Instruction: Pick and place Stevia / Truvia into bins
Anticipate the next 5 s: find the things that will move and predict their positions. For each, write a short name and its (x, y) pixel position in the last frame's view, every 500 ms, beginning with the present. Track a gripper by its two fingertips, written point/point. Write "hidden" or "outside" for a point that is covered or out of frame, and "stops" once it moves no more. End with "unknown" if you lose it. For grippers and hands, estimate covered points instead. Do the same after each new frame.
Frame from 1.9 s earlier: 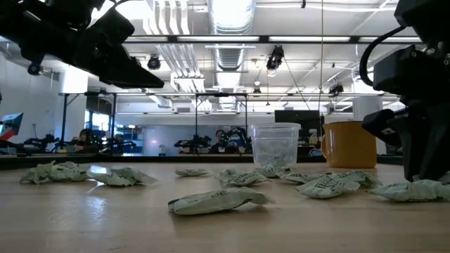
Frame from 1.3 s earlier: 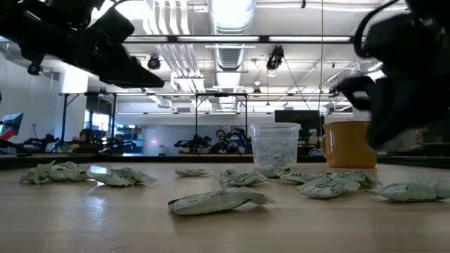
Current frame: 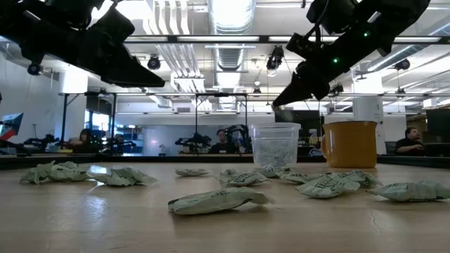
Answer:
pale green sweetener packet: (284, 115) (281, 140) (280, 155) stops
pale green sweetener packet: (191, 172) (191, 172) (191, 172) (191, 171) (190, 171) (197, 162) (231, 109) (248, 80) (256, 86) (270, 117) (264, 151)
robot's left gripper: (163, 82)/(161, 80) (160, 105)/(156, 103) (179, 155)/(173, 155) (188, 170)/(183, 170) (185, 172)/(180, 173) (185, 168)/(184, 168) (226, 106)/(226, 106) (245, 77)/(245, 77) (250, 86)/(250, 86) (265, 112)/(266, 112) (265, 110)/(268, 111)
robot's right gripper: (274, 105)/(274, 104) (275, 108)/(275, 106) (287, 118)/(285, 117) (287, 118)/(286, 117) (287, 118)/(286, 117) (287, 118)/(286, 117) (288, 119)/(287, 118) (297, 122)/(294, 122) (395, 94)/(383, 101) outside outside

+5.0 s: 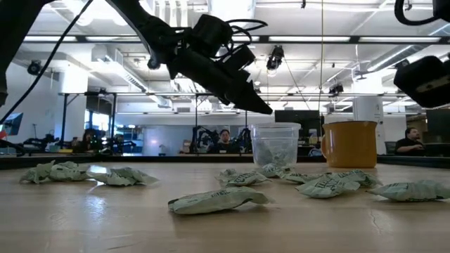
pale green sweetener packet: hidden hidden hidden hidden hidden hidden (309, 73) (274, 90) (274, 108) (274, 153) (274, 153)
robot's left gripper: (265, 110)/(268, 111) (262, 90)/(264, 89) (252, 80)/(251, 78) (249, 81)/(248, 79) (249, 81)/(248, 79) (236, 94)/(234, 92) (204, 106)/(198, 104) (173, 138)/(162, 137) (177, 133)/(167, 131) (148, 147)/(134, 143) (146, 156)/(131, 155)
robot's right gripper: outside outside outside outside outside outside (322, 72)/(322, 72) (273, 90)/(273, 90) (274, 104)/(274, 103) (276, 100)/(277, 98) (284, 81)/(284, 80)

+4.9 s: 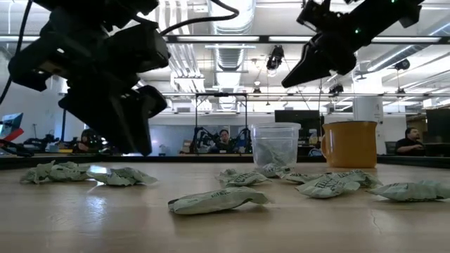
pale green sweetener packet: (133, 176) (137, 175) (182, 145) (222, 117) (247, 101) (272, 116) (281, 150) stops
robot's left gripper: (146, 151)/(132, 149) (149, 172)/(136, 173) (153, 167)/(152, 168) (226, 111)/(226, 112) (245, 96)/(245, 96) (270, 105)/(270, 105) (265, 107)/(268, 109) (253, 84)/(254, 84) (244, 57)/(243, 55) (194, 82)/(186, 78) (133, 84)/(120, 82)
robot's right gripper: (283, 85)/(283, 84) (286, 74)/(285, 73) (288, 76)/(287, 76) (300, 82)/(298, 81) (372, 88)/(364, 92) outside outside outside outside outside (427, 130)/(427, 130)

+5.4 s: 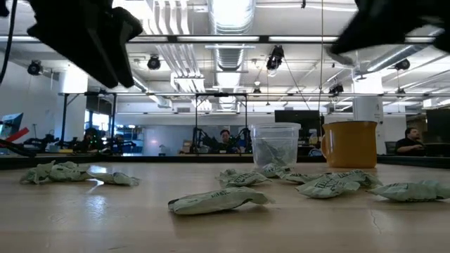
pale green sweetener packet: (338, 57) (303, 81) (275, 107) (276, 143) (276, 150) stops
pale green sweetener packet: (115, 179) (115, 179) (115, 179) (115, 179) (115, 179) (115, 179) (117, 179) (120, 177) (122, 172) (212, 99) (252, 92)
robot's left gripper: (131, 84)/(118, 85) (122, 107)/(110, 111) (125, 106)/(113, 109) (127, 106)/(115, 109) (120, 135)/(105, 139) (130, 152)/(115, 155) (130, 162)/(115, 165) (128, 175)/(115, 178) (126, 172)/(122, 173) (221, 93)/(221, 94) (251, 89)/(251, 89)
robot's right gripper: (328, 52)/(328, 52) (279, 80)/(279, 80) (273, 99)/(273, 99) (275, 105)/(276, 103) (284, 92)/(284, 89) (298, 46)/(296, 46) (309, 27)/(307, 28) (310, 30)/(308, 30) (311, 31)/(309, 32) (312, 34)/(310, 35) (317, 43)/(315, 44)

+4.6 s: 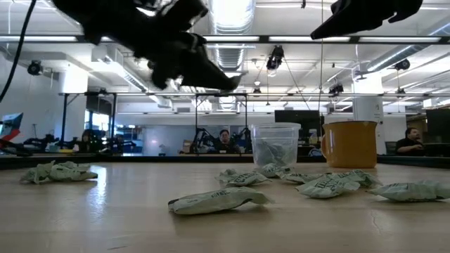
pale green sweetener packet: (231, 83) (257, 94) (264, 121) (271, 147) stops
robot's left gripper: (231, 86)/(231, 86) (257, 95)/(257, 95) (268, 115)/(269, 115) (258, 107)/(260, 108) (224, 97)/(219, 94) (214, 96)/(206, 93) (191, 117)/(180, 114) (188, 123)/(177, 121) stops
robot's right gripper: (314, 37)/(312, 38) (318, 43)/(316, 44) (321, 44)/(319, 45) (355, 53)/(350, 56) outside outside outside outside outside outside outside

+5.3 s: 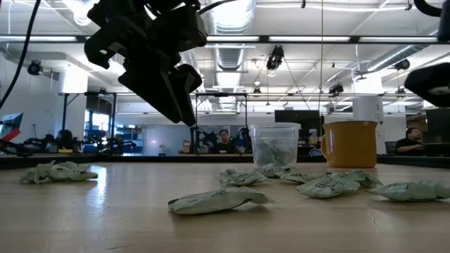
pale green sweetener packet: hidden (448, 185) (447, 182) (438, 168) (384, 139) (330, 110) (296, 118) (276, 114) (277, 145) stops
robot's left gripper: (190, 122)/(179, 120) (190, 122)/(179, 120) (190, 123)/(179, 121) (189, 124)/(179, 122) (189, 124)/(179, 122) (189, 124)/(178, 121) (188, 123)/(177, 121) (188, 123)/(177, 121) (181, 127)/(171, 125) (127, 141)/(119, 142) (98, 154)/(86, 158)
robot's right gripper: outside outside outside/(442, 171) outside outside (326, 113)/(326, 113) (296, 121)/(296, 121) (274, 116)/(274, 116) (281, 118)/(281, 114) (322, 72)/(320, 72) (338, 48)/(333, 49)

